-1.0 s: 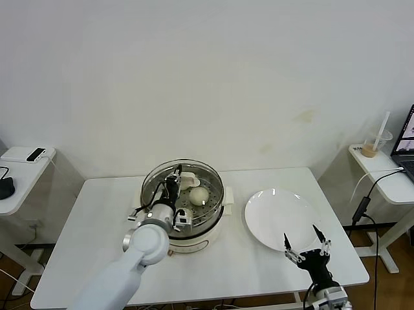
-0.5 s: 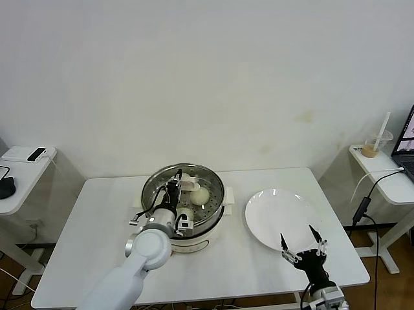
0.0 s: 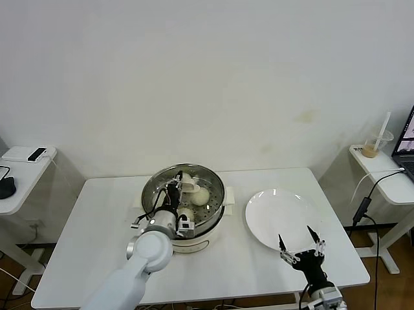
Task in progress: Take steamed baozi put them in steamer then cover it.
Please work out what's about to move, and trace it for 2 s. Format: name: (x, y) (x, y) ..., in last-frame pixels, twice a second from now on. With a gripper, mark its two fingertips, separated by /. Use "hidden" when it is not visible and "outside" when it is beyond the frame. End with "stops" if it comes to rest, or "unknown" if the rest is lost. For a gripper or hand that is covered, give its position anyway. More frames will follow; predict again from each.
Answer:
robot's left gripper: (181, 172)/(182, 175) (178, 167)/(182, 182) (173, 178)/(185, 198) (122, 195)/(154, 205) (80, 227)/(114, 225)
robot's right gripper: (311, 228)/(283, 235) (309, 229)/(282, 236) (310, 233)/(283, 240) (303, 234)/(276, 241) (300, 235)/(274, 241)

